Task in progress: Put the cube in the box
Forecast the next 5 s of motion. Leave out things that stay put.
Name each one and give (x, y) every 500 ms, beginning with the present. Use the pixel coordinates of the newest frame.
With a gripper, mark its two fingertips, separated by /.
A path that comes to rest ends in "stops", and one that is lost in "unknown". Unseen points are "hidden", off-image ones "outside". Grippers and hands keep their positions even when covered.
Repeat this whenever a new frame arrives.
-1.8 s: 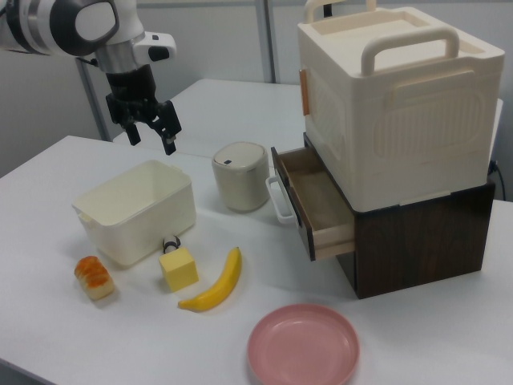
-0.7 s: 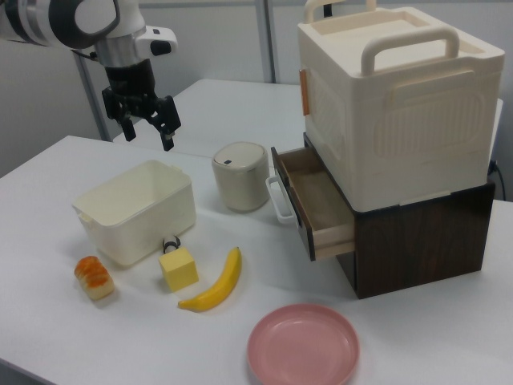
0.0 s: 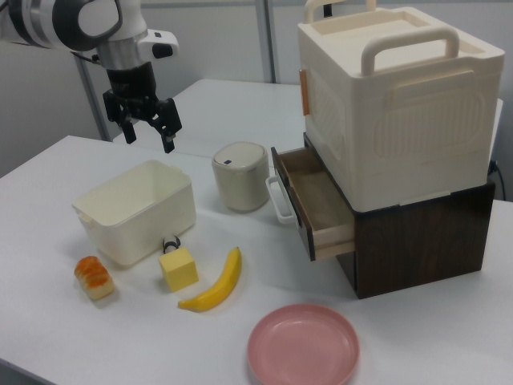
gripper: (169, 151)/(134, 143) (169, 148)/(134, 141) (171, 150)/(132, 145) (170, 168)/(134, 160) (182, 206)/(158, 190) (178, 237)/(164, 214) (179, 251)/(169, 227) (176, 260)/(166, 237) (176, 256)/(165, 232) (177, 262)/(166, 238) (181, 266)/(169, 242)

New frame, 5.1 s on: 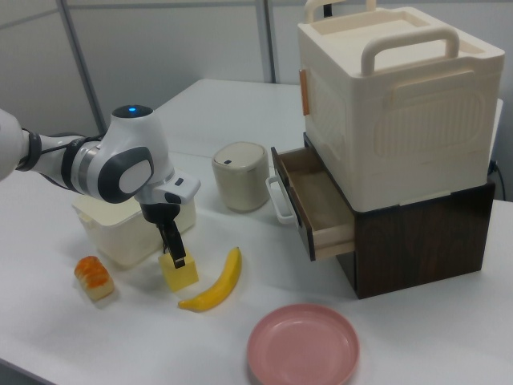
yellow cube: (179, 269) (179, 269) (179, 269) (177, 256) (170, 204) hidden hidden hidden hidden hidden hidden
gripper: (181, 266)/(169, 243) (180, 273)/(168, 250) (181, 279)/(173, 265) (181, 273)/(173, 260) (178, 216)/(168, 203) (149, 175)/(137, 165) (132, 180)/(112, 165) (131, 180)/(110, 165) (153, 158)/(127, 151) (172, 156)/(142, 151) (172, 163)/(143, 157)

